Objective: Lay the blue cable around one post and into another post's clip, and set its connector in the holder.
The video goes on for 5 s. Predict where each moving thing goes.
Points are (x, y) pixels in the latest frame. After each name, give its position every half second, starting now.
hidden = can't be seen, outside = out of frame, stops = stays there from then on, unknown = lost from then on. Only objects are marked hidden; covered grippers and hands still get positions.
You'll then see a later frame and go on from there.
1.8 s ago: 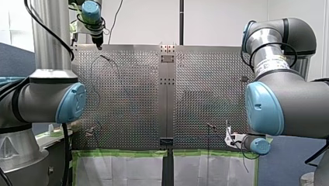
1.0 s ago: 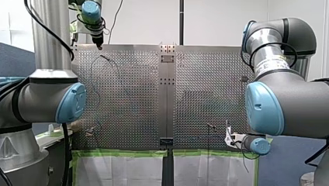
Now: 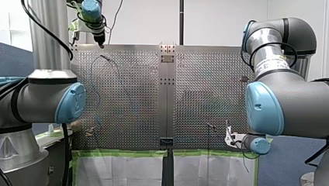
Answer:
robot's left gripper: (102, 41) (112, 50) (119, 69) (123, 88) (129, 101) (147, 101) (169, 102) (187, 108) (202, 124) (210, 141) (203, 144)

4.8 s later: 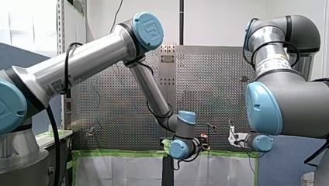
robot's left gripper: (206, 144) (200, 138) (203, 138) (200, 134) (201, 138) (199, 137) (192, 136) (192, 135) (197, 133) (196, 133) (200, 134)
robot's right gripper: (242, 139) (242, 138) (242, 137) (242, 137) (242, 133) (242, 134) (244, 135) (245, 135) (248, 132) (254, 132) (256, 132)

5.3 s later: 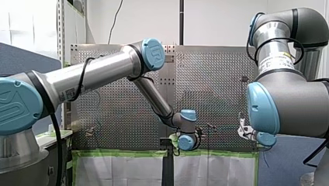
robot's left gripper: (200, 132) (196, 131) (196, 130) (195, 138) (197, 132) (196, 130) (191, 127) (191, 130) (196, 131) (199, 135) (202, 132)

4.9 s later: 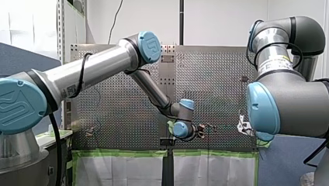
robot's left gripper: (202, 133) (203, 131) (203, 131) (203, 131) (201, 126) (196, 119) (185, 121) (165, 111) (145, 109) (141, 105) (130, 101)
robot's right gripper: (253, 127) (253, 127) (253, 127) (253, 127) (255, 128) (256, 121) (255, 117) (253, 117) (251, 117) stops

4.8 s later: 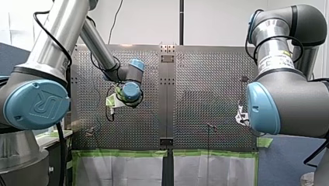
robot's left gripper: (135, 103) (122, 99) (113, 87) (107, 74) (101, 61) (97, 64) (90, 64) (83, 63) (92, 55) (93, 56) (92, 58)

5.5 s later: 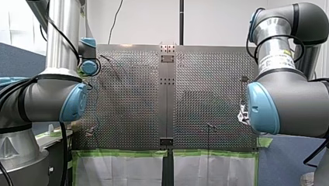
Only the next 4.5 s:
blue cable with connector: (147, 105) (149, 102) (152, 96) (155, 92) (155, 93) (155, 95) (155, 94) stops
robot's right gripper: (253, 117) (255, 112) (252, 99) (250, 77) (251, 78) (247, 84) (245, 80) stops

